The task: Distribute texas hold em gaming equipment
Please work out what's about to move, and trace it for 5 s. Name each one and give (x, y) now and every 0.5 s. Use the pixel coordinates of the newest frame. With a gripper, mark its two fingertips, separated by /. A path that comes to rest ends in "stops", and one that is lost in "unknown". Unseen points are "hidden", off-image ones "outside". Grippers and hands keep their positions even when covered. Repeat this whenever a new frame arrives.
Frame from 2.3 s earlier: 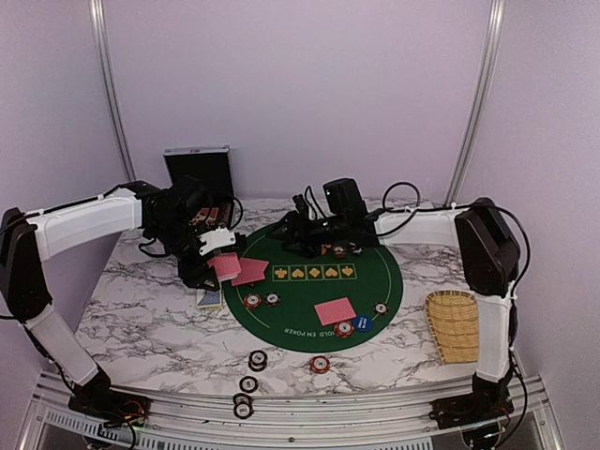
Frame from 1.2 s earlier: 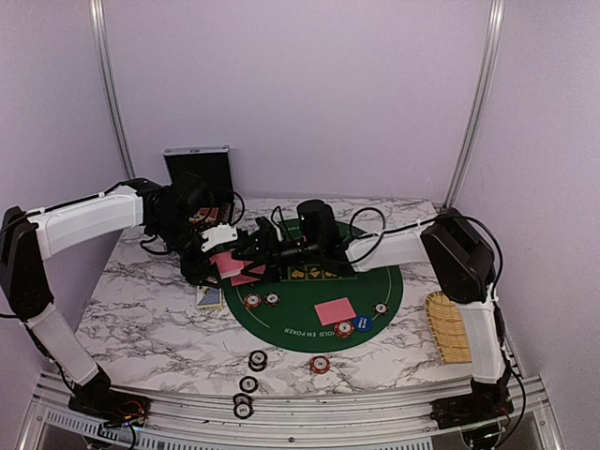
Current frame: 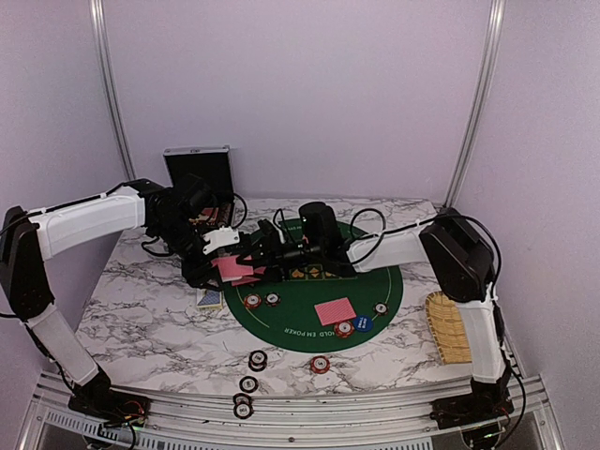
red-backed playing card: (234, 267) (240, 266) (263, 252) (286, 246) (307, 242) (317, 241) (317, 241) (317, 241) (317, 239) (317, 239) hidden
robot's right gripper: (239, 262)/(246, 272) (248, 262)/(250, 265) (267, 252)/(267, 252) (320, 209)/(320, 209) (326, 235)/(327, 236) (328, 220)/(342, 229) (293, 248)/(306, 260) (254, 263)/(264, 278) (246, 262)/(255, 277) (234, 260)/(243, 275) (222, 266)/(232, 281)

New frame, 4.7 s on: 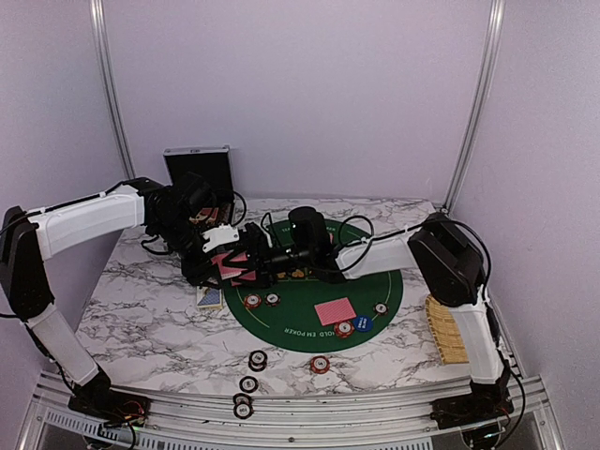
red-backed playing card: (231, 263) (231, 266) (234, 266) (241, 264) (247, 260) (268, 265) (306, 278) (333, 295) (339, 307) stops
red-backed queen card: hidden hidden hidden (234, 266) (239, 264) (245, 280) (247, 310) stops
robot's right gripper: (224, 264)/(233, 279) (227, 267)/(237, 280) (239, 264)/(247, 274) (247, 263)/(251, 269) (254, 258)/(256, 260) (275, 259)/(275, 260) (315, 282)/(315, 282) (343, 292)/(343, 293) (350, 296)/(367, 300) (297, 293)/(315, 297) (264, 313)/(277, 317)

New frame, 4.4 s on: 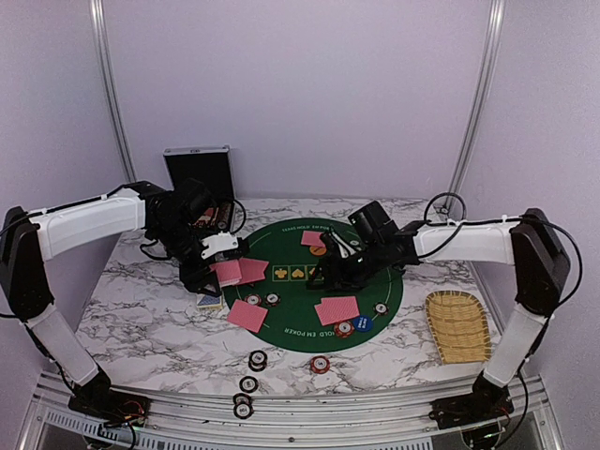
red-backed queen card: (247, 315) (247, 315) (247, 315) (249, 311) (266, 297) (298, 274) (301, 276) (294, 283) (295, 277) stops
robot's right gripper: (307, 286)/(325, 289) (266, 313)/(280, 318) (257, 312)/(266, 316) (259, 316)/(260, 316) (274, 277)/(274, 277) (317, 252)/(317, 252) (302, 273)/(302, 273) (290, 290)/(294, 284) (284, 263)/(307, 252) (260, 270)/(278, 279) (235, 274)/(249, 288)

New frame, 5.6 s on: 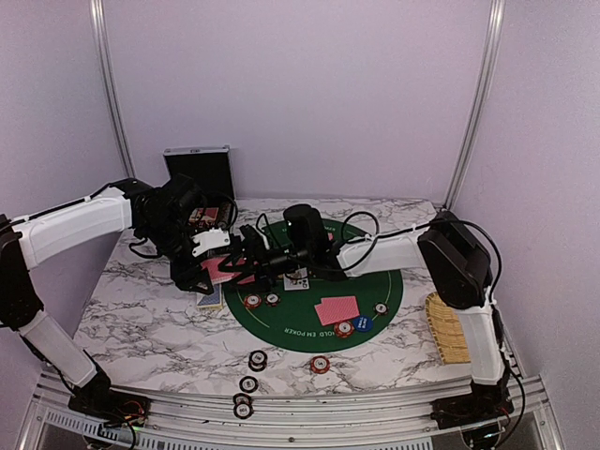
red-backed face card: (218, 268) (220, 269) (227, 270) (233, 270) (240, 271) (250, 273) (269, 266) (304, 242) (305, 268) (301, 276) (300, 280)
robot's right gripper: (220, 269)/(231, 285) (210, 269)/(222, 284) (227, 269)/(236, 280) (231, 268)/(238, 277) (238, 269)/(242, 275) (248, 275)/(249, 276) (266, 270)/(266, 270) (302, 234)/(302, 234) (308, 250)/(308, 250) (299, 270)/(303, 263) (294, 286)/(306, 264)

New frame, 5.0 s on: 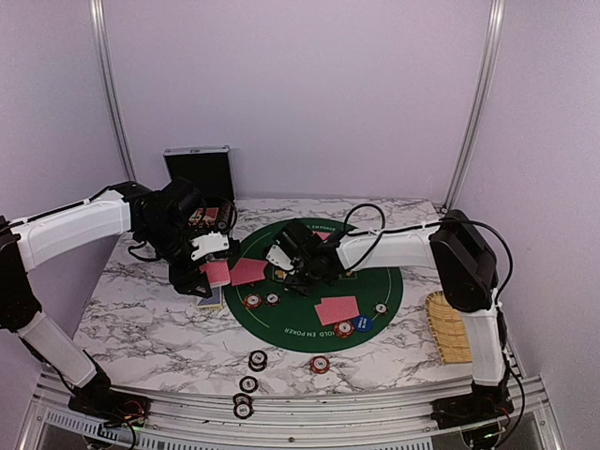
red-backed number card: (216, 272) (216, 271) (217, 269) (217, 268) (218, 268) (219, 268) (226, 269) (237, 272) (254, 268) (275, 255) (296, 243)
robot's right gripper: (294, 286)/(306, 264) (283, 248)/(308, 235) (255, 261)/(273, 271) (233, 262)/(247, 277) (218, 262)/(230, 279) (208, 266)/(220, 282) (225, 268)/(235, 282) (235, 268)/(243, 278) (242, 265)/(244, 269) (265, 258)/(265, 258) (293, 214)/(293, 214)

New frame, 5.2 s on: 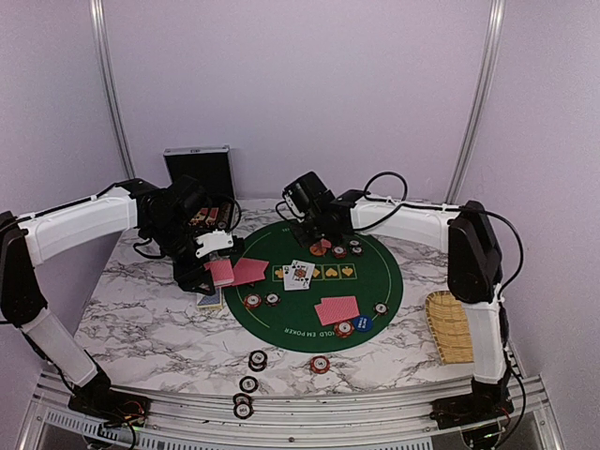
red-backed number card: (305, 237) (305, 266) (308, 271) stops
robot's right gripper: (307, 229)/(307, 229) (299, 251)/(299, 250) (290, 269)/(301, 256) (278, 257)/(303, 243) (253, 267)/(273, 277) (226, 269)/(241, 286) (209, 265)/(222, 284) (221, 264)/(234, 280) (236, 264)/(245, 275) (225, 260)/(236, 277) (222, 268)/(231, 282)

